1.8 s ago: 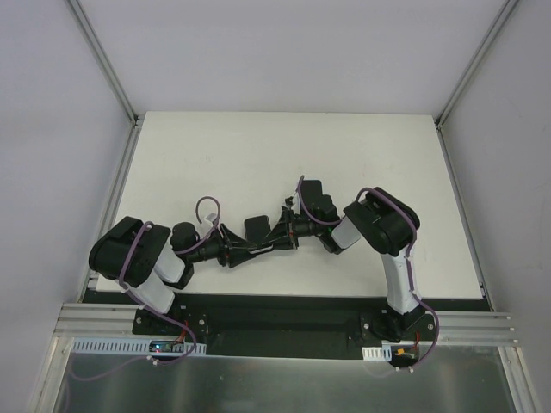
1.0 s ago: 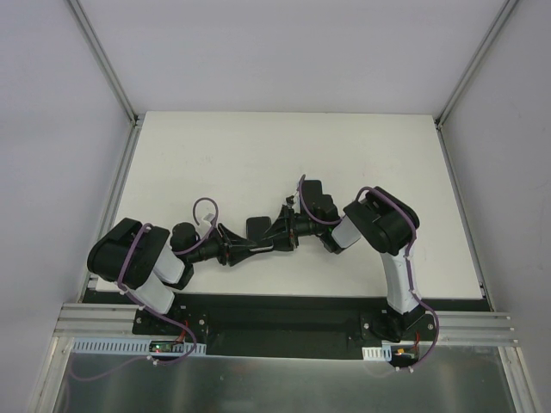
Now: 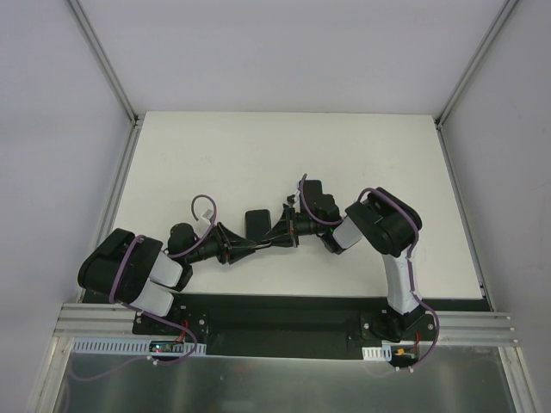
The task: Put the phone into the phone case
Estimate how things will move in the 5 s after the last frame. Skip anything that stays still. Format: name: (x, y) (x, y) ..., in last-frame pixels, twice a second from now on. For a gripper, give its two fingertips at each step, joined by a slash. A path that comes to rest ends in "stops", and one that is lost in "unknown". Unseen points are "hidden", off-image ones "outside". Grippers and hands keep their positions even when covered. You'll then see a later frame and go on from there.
robot's left gripper: (255, 248)/(256, 243) (255, 248)/(256, 243) (255, 245)/(255, 244) (252, 240)/(254, 235) (247, 243)/(253, 235) (244, 249)/(252, 240) (240, 256)/(249, 246) (245, 251)/(250, 244) (248, 243)/(248, 242) (245, 251)/(249, 243) (244, 253)/(251, 242)

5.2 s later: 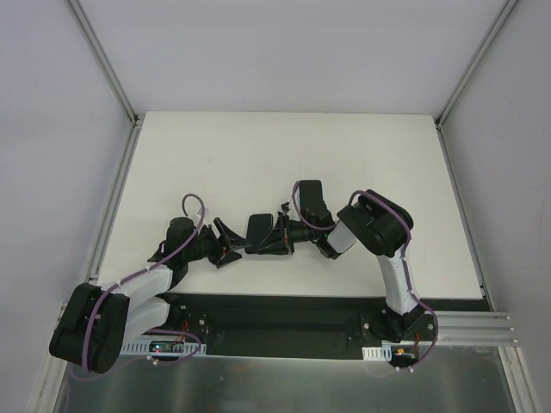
black phone in black case: (259, 234) (257, 240) (258, 243) stops
robot's left gripper: (242, 253)/(250, 242) (250, 249)/(254, 240) (255, 245)/(255, 244) (256, 241)/(256, 241) (254, 244)/(254, 243) (255, 243)/(255, 242) (256, 241)/(256, 240) (257, 244)/(257, 243) (258, 247)/(259, 246) (261, 244)/(262, 243) (262, 242)/(262, 241)
robot's right gripper: (257, 249)/(257, 251) (256, 256)/(257, 258) (257, 257)/(259, 262) (262, 231)/(265, 240) (269, 218)/(270, 221) (270, 217)/(270, 220) (271, 217)/(272, 219) (273, 221)/(274, 222) (273, 224)/(274, 224) (264, 220)/(267, 222) (262, 217)/(262, 218)

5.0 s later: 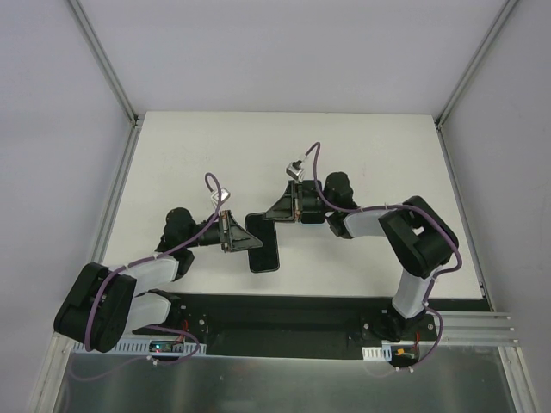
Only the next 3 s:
black phone in black case: (263, 243) (263, 227) (261, 197) (267, 192) (262, 201) stops
robot's left gripper: (262, 242)/(262, 242) (260, 225)/(261, 225) (262, 194)/(263, 193) (267, 191)/(268, 190) (254, 204)/(267, 188) (239, 186)/(257, 183) (235, 200)/(253, 212)
robot's right gripper: (262, 217)/(262, 218) (279, 203)/(282, 213) (296, 209)/(315, 208) (312, 221)/(335, 219) (323, 224)/(348, 223) (333, 224)/(359, 224) (335, 222)/(360, 222)

